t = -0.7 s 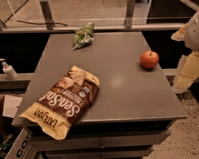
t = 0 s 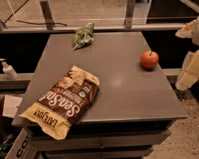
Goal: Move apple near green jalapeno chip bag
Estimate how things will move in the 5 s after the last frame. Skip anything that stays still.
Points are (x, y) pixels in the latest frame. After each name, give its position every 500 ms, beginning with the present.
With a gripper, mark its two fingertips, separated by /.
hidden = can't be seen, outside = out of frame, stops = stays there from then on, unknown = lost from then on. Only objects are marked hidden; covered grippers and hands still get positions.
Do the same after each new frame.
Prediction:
red apple: (150, 60) (150, 60) (150, 60) (150, 60) (150, 60) (149, 60) (149, 60) (147, 52) (147, 50) (142, 47) (131, 39)
robot gripper: (180, 87)/(177, 34) (174, 83)/(177, 39) (166, 78)/(173, 42) (157, 74)/(168, 44) (148, 69)/(163, 46) (144, 68)/(156, 48) (141, 64)/(148, 53) (140, 57)/(147, 45) (139, 55)/(146, 43) (135, 52)/(142, 41) (124, 43)/(131, 32)

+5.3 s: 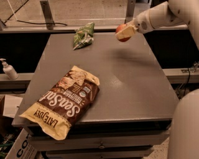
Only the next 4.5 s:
red apple: (123, 33) (114, 34) (105, 35) (99, 37) (99, 38) (99, 40) (100, 40) stops
robot gripper: (117, 37)/(123, 27) (108, 38)/(114, 28) (99, 39)/(105, 30) (93, 40)/(98, 31) (93, 41)/(98, 32) (93, 43)/(97, 33) (92, 44)/(98, 33) (93, 46)/(101, 32) (95, 45)/(104, 31) (110, 46)/(120, 31)

